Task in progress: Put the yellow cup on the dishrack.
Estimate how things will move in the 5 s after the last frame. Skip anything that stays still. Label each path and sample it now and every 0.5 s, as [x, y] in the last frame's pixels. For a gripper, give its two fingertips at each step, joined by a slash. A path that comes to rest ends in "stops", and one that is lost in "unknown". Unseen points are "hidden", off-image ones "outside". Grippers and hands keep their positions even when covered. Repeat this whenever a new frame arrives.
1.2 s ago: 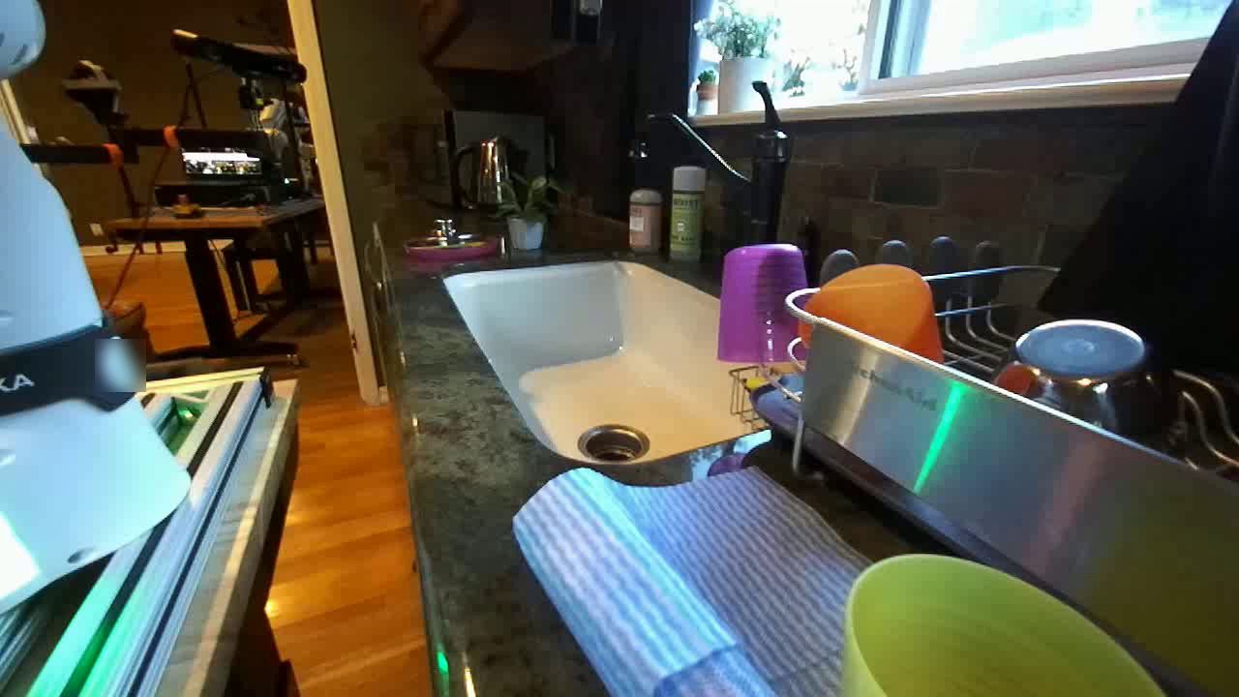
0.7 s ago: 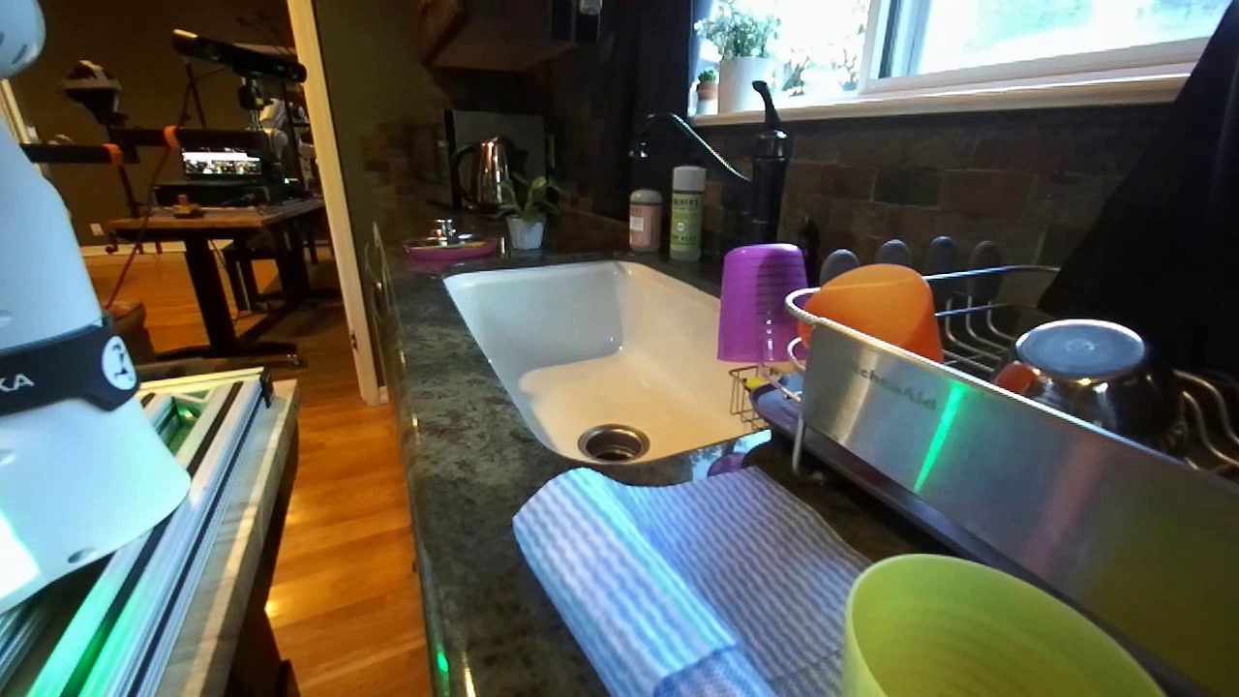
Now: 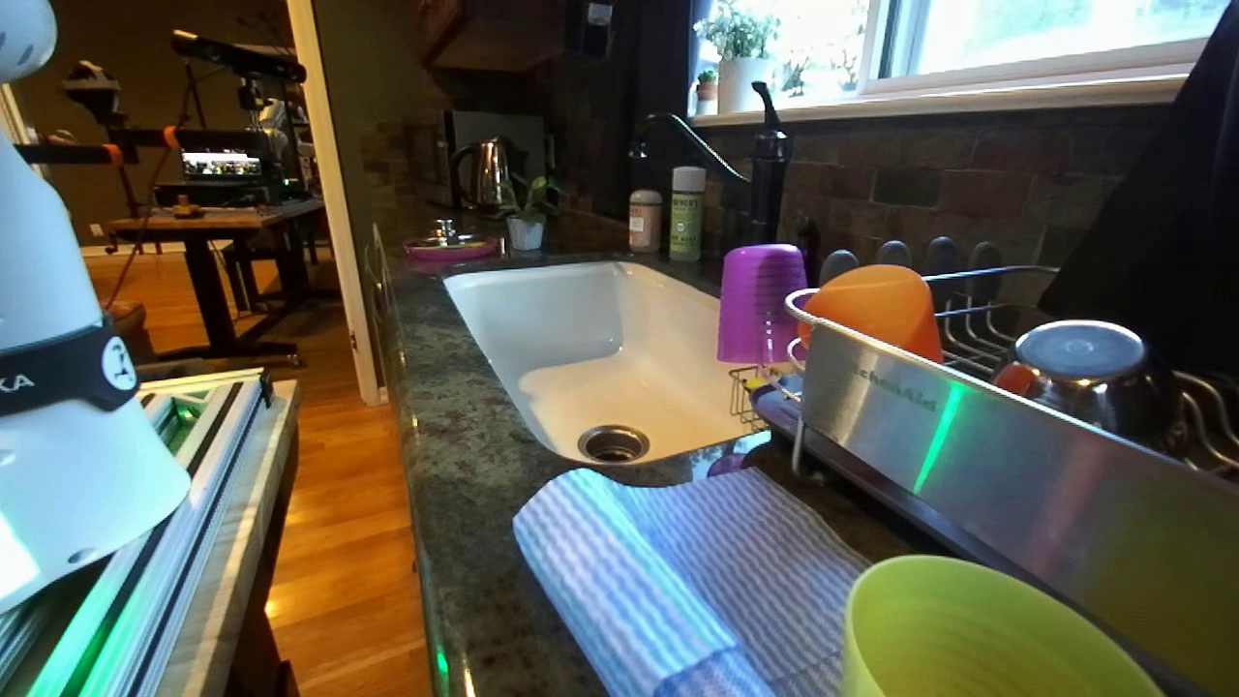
yellow plastic cup: [995, 693] [995, 693] [995, 693] [995, 693] [995, 693] [995, 693] [995, 693] [996, 693] [1018, 675] [1050, 505] [1213, 60]
black robot gripper: [573, 50]/[596, 56] [537, 125]/[556, 131] [524, 170]/[545, 176] [550, 204]/[582, 216] [589, 280]/[638, 298] [737, 356]/[953, 379] [769, 453]/[939, 513] [796, 550]/[903, 641] [884, 595]/[910, 614] [899, 379]/[930, 392] outside

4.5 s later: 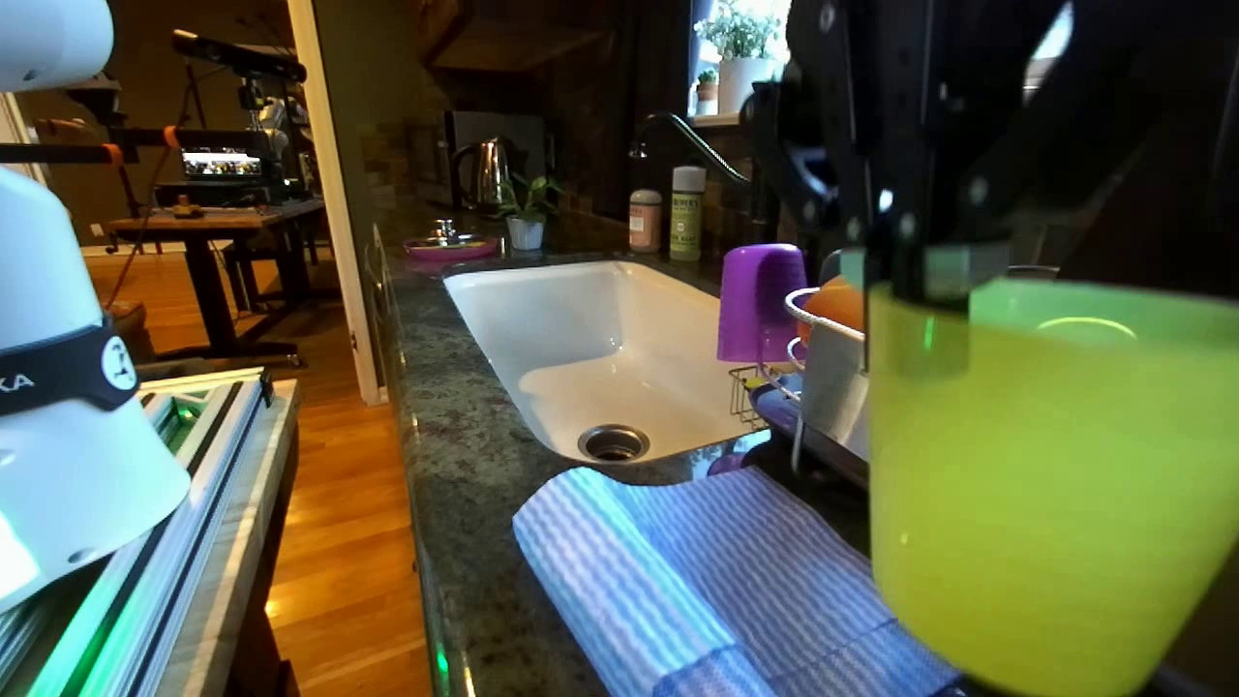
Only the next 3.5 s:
yellow plastic cup: [1055, 474] [1224, 30] [1212, 30] [1187, 63] [1153, 101] [1065, 179] [1007, 253] [974, 308]
black robot gripper: [902, 360]/[933, 374] outside outside outside [1067, 84]/[1086, 83] [991, 160]/[1006, 162] [945, 225]/[960, 227] [916, 273]/[931, 275]

